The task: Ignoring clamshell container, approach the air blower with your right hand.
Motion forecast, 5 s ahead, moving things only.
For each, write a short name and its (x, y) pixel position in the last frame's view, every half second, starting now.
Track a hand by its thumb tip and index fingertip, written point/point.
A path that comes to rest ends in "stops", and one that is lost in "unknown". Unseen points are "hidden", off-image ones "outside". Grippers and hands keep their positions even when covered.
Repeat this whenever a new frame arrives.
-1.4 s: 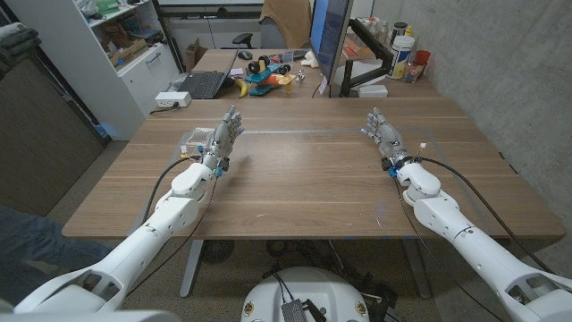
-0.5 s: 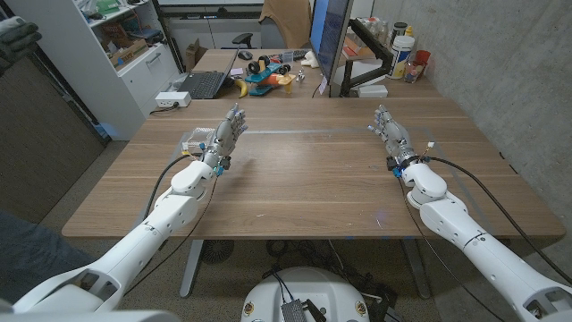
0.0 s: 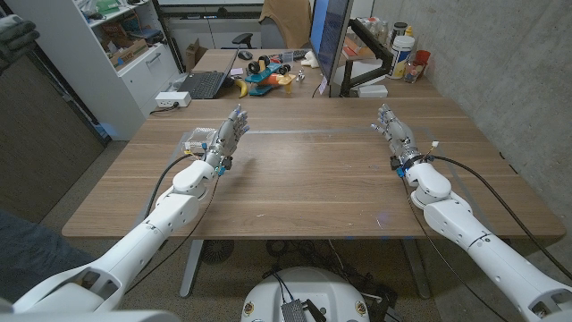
right robot hand: (380, 111)/(384, 106) (383, 111)/(387, 105) (385, 110)/(389, 105) (387, 110)/(390, 105) (388, 111)/(390, 106) (392, 114)/(392, 107) (397, 118)/(395, 109) (401, 121)/(398, 112) (399, 117)/(400, 113) (400, 119)/(404, 114) (403, 122)/(407, 115)

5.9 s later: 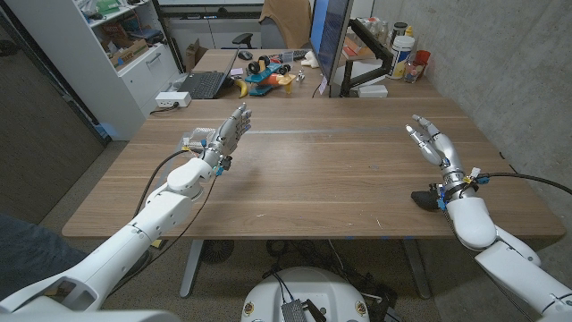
right robot hand: (407, 127)/(414, 116) (404, 129)/(412, 118) (402, 132)/(410, 119) (400, 134)/(409, 121) (400, 137)/(409, 123) (400, 140)/(409, 126) (401, 143)/(410, 129) (403, 148)/(412, 133) (405, 152)/(414, 138) (405, 157)/(415, 142) (404, 162)/(413, 147)

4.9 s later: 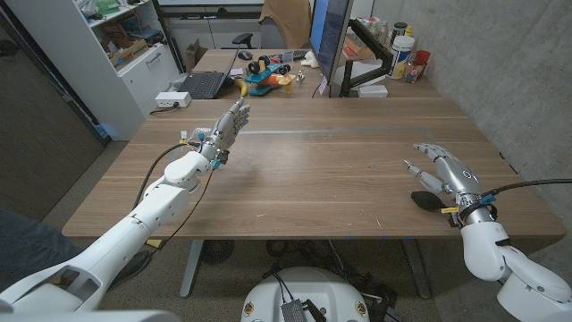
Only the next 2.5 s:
right robot hand: (404, 161)/(414, 146) (402, 165)/(411, 150) (401, 171)/(410, 156) (402, 177)/(414, 161) (401, 182)/(414, 165) (400, 185)/(410, 170)

